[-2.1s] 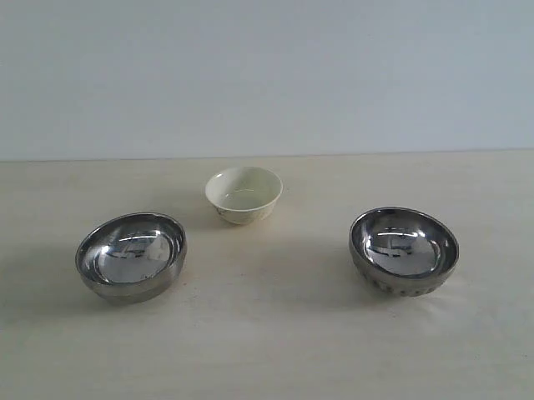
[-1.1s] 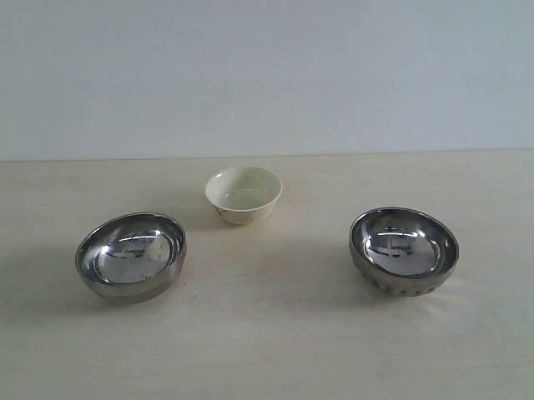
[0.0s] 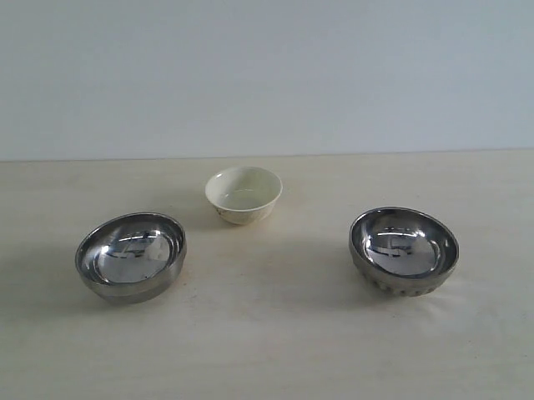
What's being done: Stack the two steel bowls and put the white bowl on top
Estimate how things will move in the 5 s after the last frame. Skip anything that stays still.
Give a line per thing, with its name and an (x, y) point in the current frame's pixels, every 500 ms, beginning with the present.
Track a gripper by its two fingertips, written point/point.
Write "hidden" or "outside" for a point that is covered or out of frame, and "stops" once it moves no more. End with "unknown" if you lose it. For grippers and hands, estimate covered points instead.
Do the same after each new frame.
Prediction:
smooth steel bowl: (131, 258) (131, 258) (131, 258) (131, 258) (131, 258) (131, 258) (131, 258) (131, 258) (130, 260) (146, 259) (199, 254)
robot's left gripper: outside outside (1, 220)/(5, 219) (14, 228)/(17, 227) (13, 246)/(57, 240) (44, 238)/(89, 235) (65, 251)/(109, 247) (85, 267)/(105, 265) (92, 268)/(96, 268) (90, 252)/(94, 251) (170, 228)/(174, 228)

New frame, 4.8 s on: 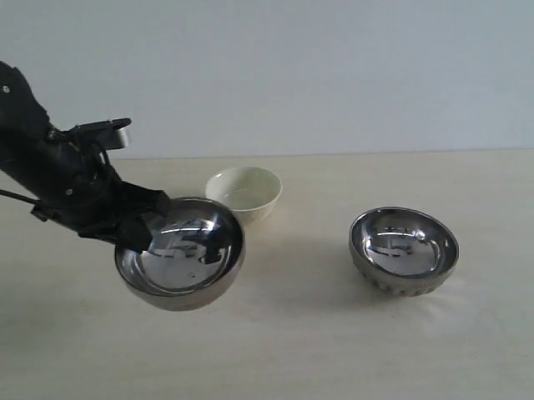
smooth steel bowl: (180, 253) (226, 255) (231, 267) (233, 282) (236, 283) stops
robot's left gripper: (145, 243)/(148, 243) (190, 248)/(193, 248) (197, 262)/(200, 262) (198, 274)/(201, 274) (202, 278)/(205, 278) (192, 276)/(216, 274) (170, 242)/(204, 239) (97, 171)/(100, 171) outside outside outside

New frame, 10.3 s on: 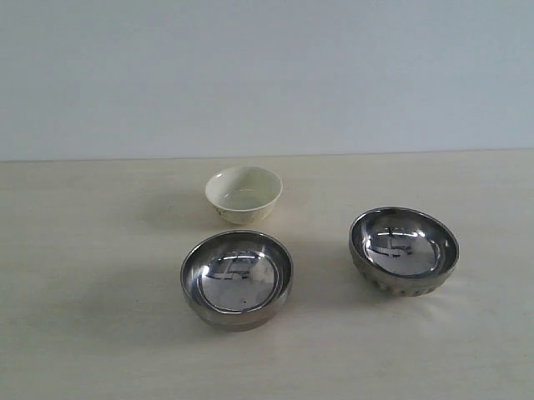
dimpled steel bowl: (404, 252) (404, 252) (404, 252) (404, 252) (404, 252) (404, 252) (397, 248) (392, 247) (405, 242) (334, 225) (279, 228)
robot's right gripper: outside (502, 103)/(502, 103) (499, 60)/(531, 63) (479, 137)/(525, 132) (422, 227)/(459, 224) (423, 233)/(458, 233) (429, 254)/(433, 254) (429, 257)/(432, 258) (444, 248)/(445, 248) (376, 221)/(378, 221) (322, 199)/(324, 199)

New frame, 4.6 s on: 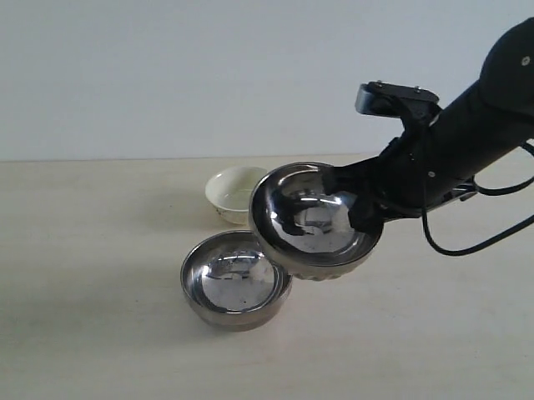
dimpled steel bowl: (315, 221) (270, 230) (234, 243) (234, 260) (236, 260) (239, 264) (239, 267) (238, 269) stops
robot's right gripper: (351, 219)/(352, 219) (316, 206)/(317, 206) (273, 242)/(274, 242) (273, 259)/(274, 259) (275, 257)/(276, 257) (278, 256)/(281, 256) (261, 256)/(280, 255) (257, 241)/(292, 237) (271, 236)/(305, 230) (281, 238)/(316, 231) (309, 244)/(345, 233)

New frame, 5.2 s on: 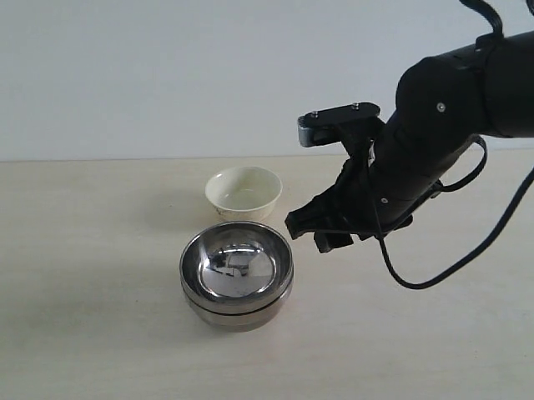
white bowl: (244, 195) (244, 195) (244, 195) (244, 195) (244, 195) (244, 195) (244, 195) (243, 192) (240, 184) (238, 176) (237, 172)
robot's right gripper: (317, 245)/(353, 233) (329, 244)/(365, 231) (350, 229)/(388, 220) (349, 223)/(384, 214) (328, 193)/(362, 185) (288, 169)/(320, 167) (265, 174)/(293, 172) (260, 194)/(287, 193) (262, 195)/(281, 195) (269, 192)/(270, 192) (271, 149)/(271, 149)

